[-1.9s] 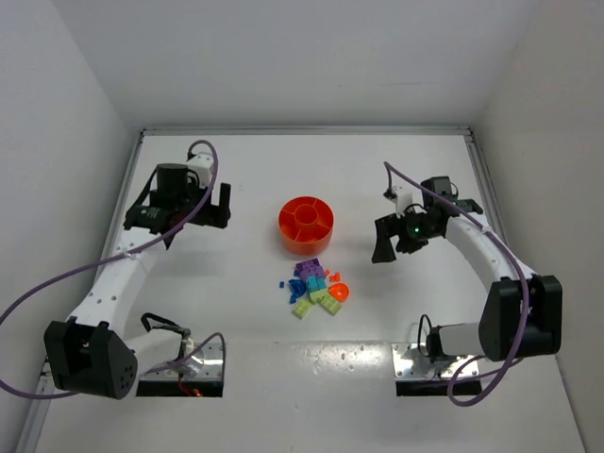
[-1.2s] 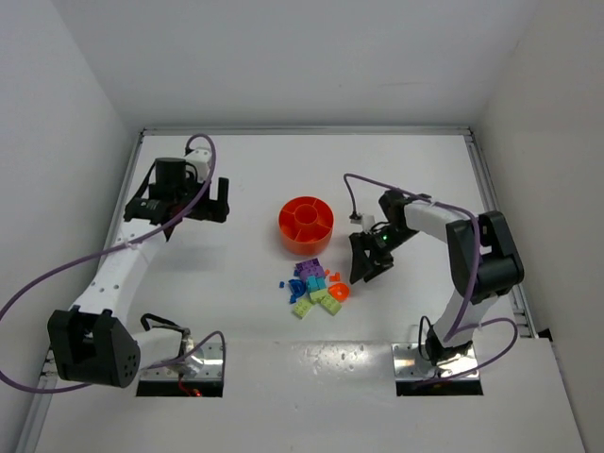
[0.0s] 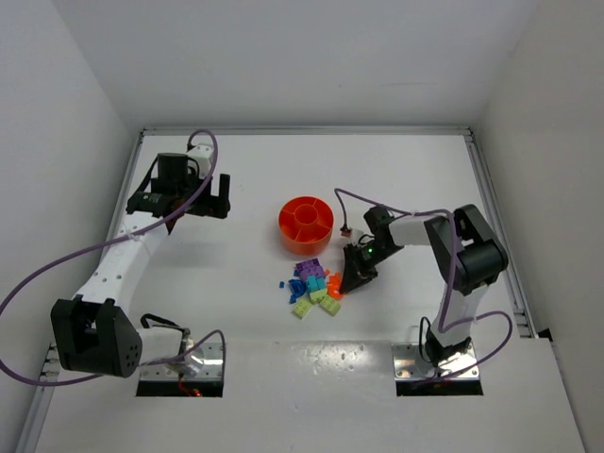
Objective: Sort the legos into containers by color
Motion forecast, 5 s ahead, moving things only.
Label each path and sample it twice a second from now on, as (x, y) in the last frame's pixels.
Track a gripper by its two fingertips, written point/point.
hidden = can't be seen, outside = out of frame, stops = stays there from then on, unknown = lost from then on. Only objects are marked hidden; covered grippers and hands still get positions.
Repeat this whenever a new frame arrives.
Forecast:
rounded orange lego: (336, 290) (346, 240) (334, 229) (322, 219) (310, 210) hidden hidden hidden hidden hidden hidden
robot's right gripper: (341, 292)/(342, 292) (353, 239)/(353, 239) (339, 196)/(339, 196) (322, 202)/(322, 201) (318, 208)/(318, 207) (311, 214)/(321, 204) (341, 238)/(347, 231) (345, 290)/(349, 276) (337, 284)/(343, 276) (337, 287)/(346, 277) (332, 281)/(340, 273)

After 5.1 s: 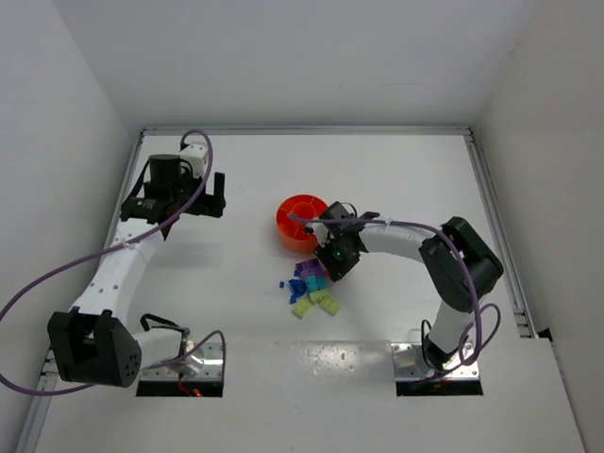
robot's right gripper: (333, 279)/(339, 273) (343, 280)/(345, 278) (313, 227)/(314, 225) (301, 215)/(303, 213) (300, 211)/(308, 204) (325, 236)/(330, 230) (344, 283)/(349, 275) (336, 282)/(341, 271) (328, 280)/(334, 268) (328, 276)/(331, 271) (333, 279)/(334, 276)

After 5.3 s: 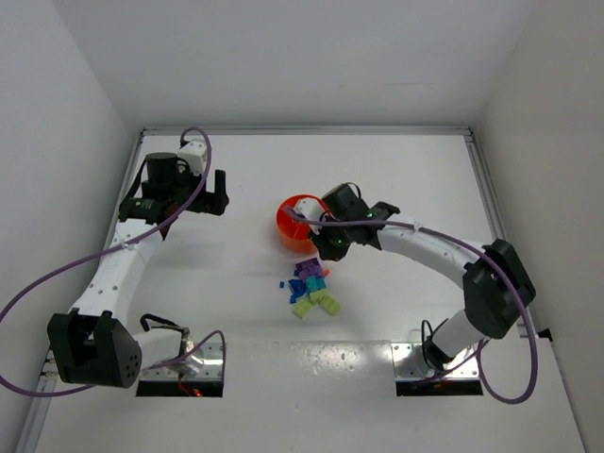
robot's right gripper: (322, 257)/(323, 253) (297, 217)/(299, 214) (297, 215)/(299, 213) (298, 213)/(306, 204) (325, 234)/(327, 230) (339, 279)/(341, 274) (334, 283)/(338, 275) (323, 278)/(327, 270) (320, 275)/(324, 267) stops

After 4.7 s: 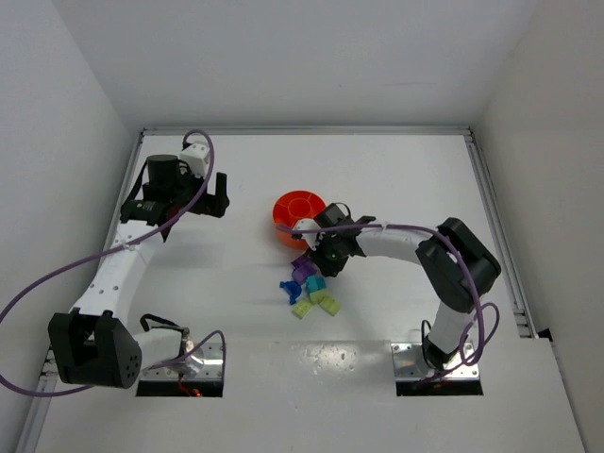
robot's left gripper: (197, 192)/(228, 201) (197, 192)/(228, 201) (200, 192)/(230, 200) (199, 191)/(230, 200) (199, 191)/(230, 200) (203, 193)/(233, 204) (246, 236)/(258, 264) (271, 271)/(267, 299) (280, 276)/(272, 297) (287, 274)/(280, 292) (290, 274)/(283, 289)
robot's right gripper: (324, 274)/(327, 269) (327, 275)/(329, 272) (300, 218)/(301, 215) (298, 210)/(300, 207) (300, 206)/(302, 203) (298, 209)/(304, 203) (343, 199)/(349, 195) (372, 213)/(386, 209) (376, 211)/(389, 208) stops

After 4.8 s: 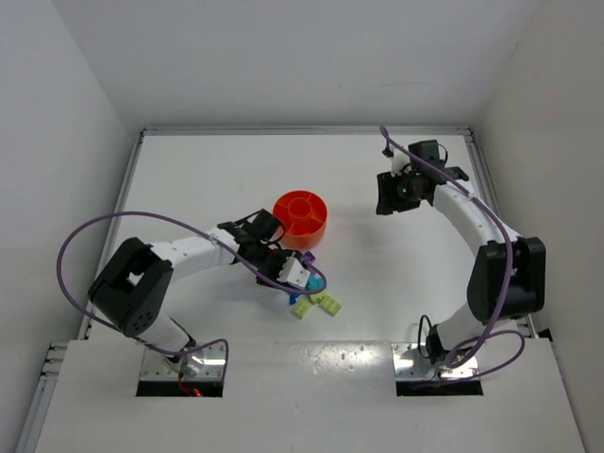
curved blue lego: (293, 289) (293, 289) (292, 289) (292, 286) hidden hidden (285, 220) (285, 224) (285, 224) (285, 224) hidden
robot's left gripper: (292, 271)/(284, 288) (290, 278)/(283, 291) (292, 283)/(287, 291) (290, 282)/(288, 286) (282, 239)/(281, 244) (277, 219)/(277, 224) (279, 217)/(279, 225) (272, 212)/(272, 223) (281, 281)/(279, 292) (287, 282)/(289, 291) (286, 273)/(291, 281)

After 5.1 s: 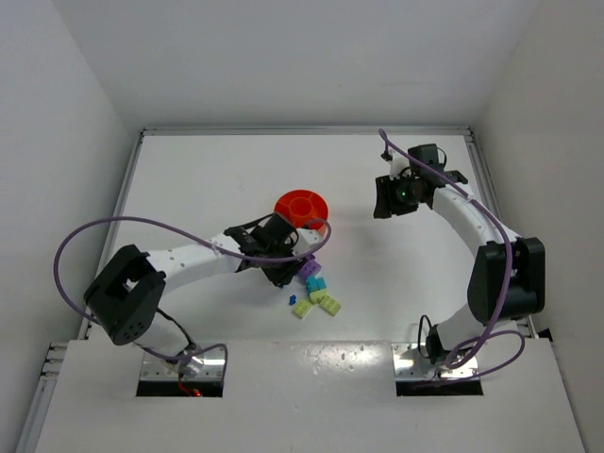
robot's left gripper: (285, 274)/(290, 282) (279, 280)/(285, 288) (278, 282)/(285, 291) (282, 281)/(287, 288) (285, 283)/(286, 284) (296, 217)/(297, 218) (285, 208)/(287, 209) (283, 209)/(288, 213) (280, 212)/(285, 219) (275, 278)/(277, 285) (282, 276)/(286, 283)

